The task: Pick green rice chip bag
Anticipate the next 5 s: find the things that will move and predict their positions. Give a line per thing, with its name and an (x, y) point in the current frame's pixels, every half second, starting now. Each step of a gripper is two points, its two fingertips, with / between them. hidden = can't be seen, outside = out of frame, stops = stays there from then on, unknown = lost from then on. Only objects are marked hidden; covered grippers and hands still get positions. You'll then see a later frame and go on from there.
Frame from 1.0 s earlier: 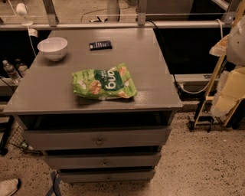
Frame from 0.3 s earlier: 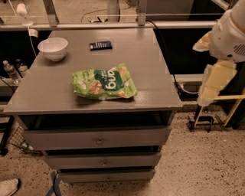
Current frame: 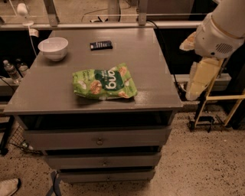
green rice chip bag: (104, 83) (104, 83) (104, 83) (104, 83) (104, 83) (104, 83) (104, 83) (103, 82) (102, 81) (106, 69) (110, 58)
robot gripper: (190, 98)/(181, 47) (171, 94)/(161, 48) (168, 93)/(158, 48) (146, 94)/(133, 52) (133, 95)/(119, 56) (124, 94)/(110, 60) (116, 94)/(102, 64) (112, 90)/(104, 70) (110, 85)/(105, 72) (113, 72)/(109, 60) (117, 59)/(113, 47)

